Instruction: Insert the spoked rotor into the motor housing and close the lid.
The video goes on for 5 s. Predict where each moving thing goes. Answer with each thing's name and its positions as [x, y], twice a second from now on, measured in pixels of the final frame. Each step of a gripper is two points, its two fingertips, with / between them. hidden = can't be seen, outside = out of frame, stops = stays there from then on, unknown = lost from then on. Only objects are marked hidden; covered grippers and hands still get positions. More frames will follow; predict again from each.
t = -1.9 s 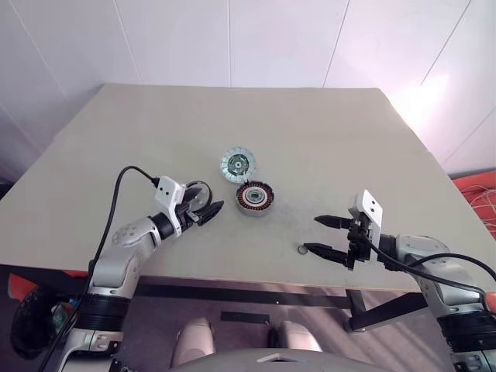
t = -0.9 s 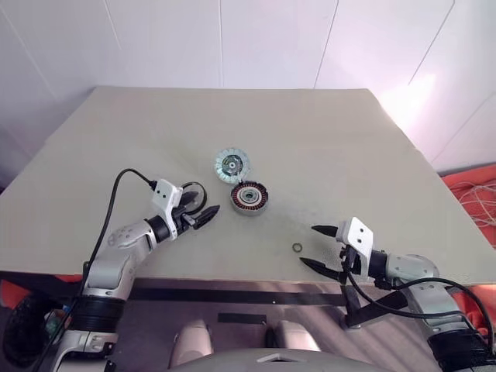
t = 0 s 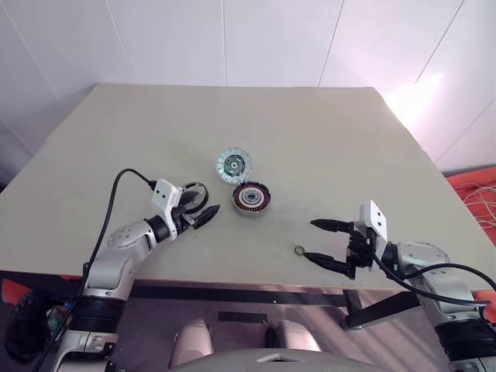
small metal ring: [299, 250] [299, 250] [299, 250] [299, 250] [299, 250] [296, 243] [277, 216] [259, 189] [251, 188] [249, 193] [249, 194]
right gripper: [310, 222]/[302, 253] [298, 237]/[295, 274] [296, 233]/[291, 266] [295, 231]/[289, 261] [295, 236]/[291, 255] [291, 237]/[289, 246] [274, 210]/[271, 219] [256, 184]/[253, 192] [248, 182]/[246, 191] [246, 188]/[244, 196] [246, 185]/[243, 196]

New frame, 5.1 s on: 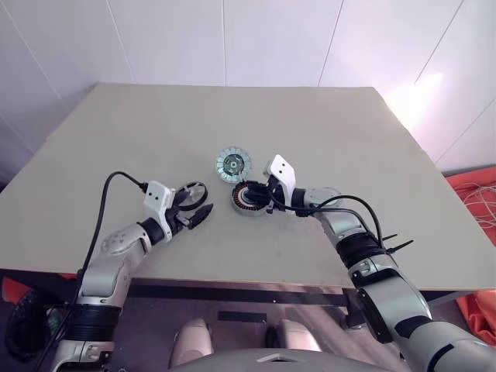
left gripper: [190, 192]/[213, 204] [191, 191]/[214, 203] [191, 190]/[214, 202] [191, 190]/[214, 202] [191, 190]/[214, 203] [190, 191]/[213, 204] [188, 192]/[211, 203] [187, 193]/[210, 205] [186, 194]/[208, 205] [177, 194]/[195, 199] [180, 205]/[188, 203]
right gripper: [246, 184]/[243, 196] [244, 183]/[242, 202] [247, 178]/[242, 194] [246, 184]/[243, 192] [246, 191]/[245, 195] [246, 191]/[244, 195] [244, 189]/[243, 193] [242, 185]/[241, 189] [240, 188]/[239, 192] [252, 164]/[250, 167] [266, 172]/[265, 174]

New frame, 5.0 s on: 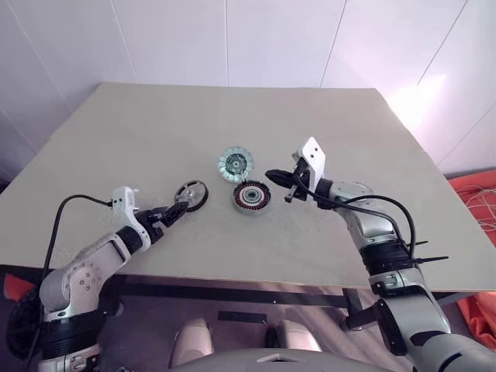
spoked rotor: [191, 196] [190, 197] [194, 196] [201, 193] [207, 192] [208, 192] [208, 192] [208, 192] [204, 181] [257, 187] [259, 190]
left gripper: [180, 205]/[188, 203] [185, 203]/[188, 198] [186, 201]/[189, 194] [190, 195]/[196, 185] [194, 195]/[202, 181] [194, 195]/[199, 184] [195, 196]/[200, 189] [195, 198]/[198, 194] [190, 191]/[191, 184] [240, 191]/[244, 184] [243, 193]/[247, 187]
right gripper: [266, 172]/[265, 174] [267, 171]/[265, 174] [268, 173]/[267, 175] [269, 175]/[267, 177] [268, 174]/[266, 177] [267, 174]/[267, 176] [267, 173]/[266, 176] [267, 173]/[266, 175] [267, 172]/[267, 175] [280, 181]/[278, 184] [293, 198]/[292, 200]

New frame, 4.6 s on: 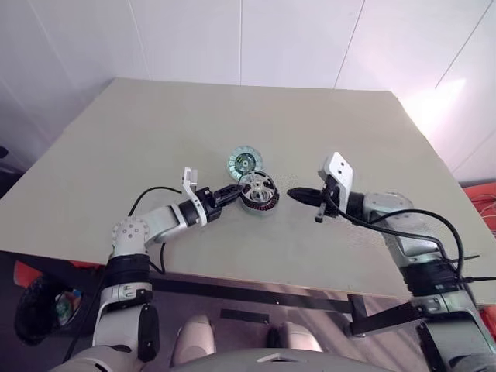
left gripper: [240, 191]/[245, 185] [244, 194]/[248, 187] [246, 196]/[250, 189] [245, 195]/[250, 185] [243, 193]/[250, 181] [229, 192]/[235, 182] [222, 192]/[227, 184] [218, 193]/[223, 186] stops
right gripper: [288, 191]/[287, 193] [294, 200]/[293, 202] [299, 207]/[298, 209] [296, 200]/[294, 203] [292, 194]/[291, 196] [279, 190]/[277, 192] [262, 184]/[261, 187] [252, 189]/[250, 192] [266, 179]/[263, 184] [277, 172]/[275, 193] [262, 182]/[274, 211]

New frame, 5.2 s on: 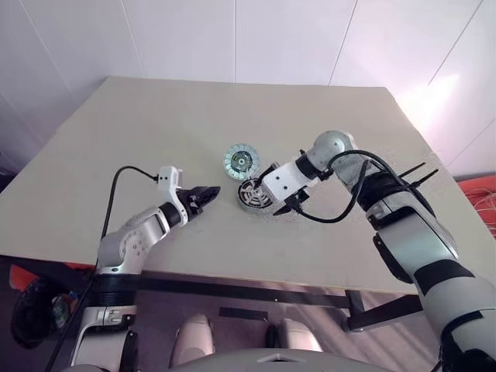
spoked rotor: [256, 194] [255, 193] [254, 193] [253, 192] [253, 193] [259, 193] [265, 194] [269, 195] [262, 200] [254, 204] [254, 205]
motor housing with copper coils: [256, 196] [255, 196] [254, 195] [253, 195] [253, 195] [258, 196] [264, 197] [268, 198] [262, 203] [255, 207] [254, 208]
round lid with circuit board: [241, 162] [240, 162] [239, 161] [238, 161] [237, 161] [245, 160] [253, 159] [267, 160] [274, 167] [276, 173] [279, 176]
right gripper: [253, 187]/[273, 215] [257, 189]/[276, 215] [260, 191]/[280, 215] [261, 199]/[283, 224] [265, 194]/[273, 204] [268, 195]/[274, 204] [270, 196]/[275, 205] [271, 199]/[275, 210] [263, 205]/[260, 216] [246, 201]/[240, 216] [226, 182]/[226, 204]

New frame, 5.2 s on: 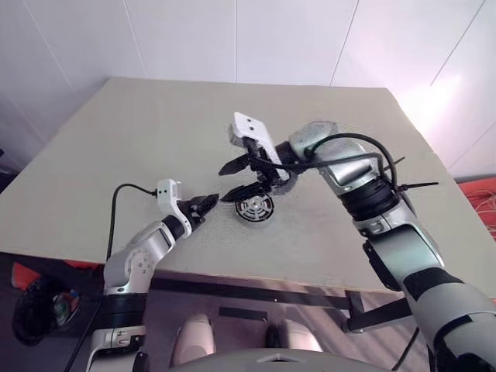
spoked rotor: [254, 205] [252, 203] [250, 202] [250, 202] [250, 202] [250, 202] [253, 202] [257, 202] [255, 198] [247, 198] [241, 199]
motor housing with copper coils: [254, 208] [252, 206] [250, 205] [250, 205] [250, 205] [250, 205] [252, 205] [256, 205] [254, 201] [246, 202] [241, 202]
round lid with circuit board: [280, 177] [276, 174] [275, 174] [275, 174] [275, 174] [274, 174] [272, 172] [279, 180] [286, 186] [288, 195] [281, 195]
right gripper: [219, 174]/[220, 200] [270, 205]/[291, 228] [257, 204]/[279, 223] [255, 207]/[277, 225] [258, 208]/[279, 226] [255, 209]/[274, 225] [263, 204]/[271, 214] [265, 203]/[271, 212] [258, 203]/[261, 213] [248, 204]/[243, 215] [241, 207]/[236, 218]

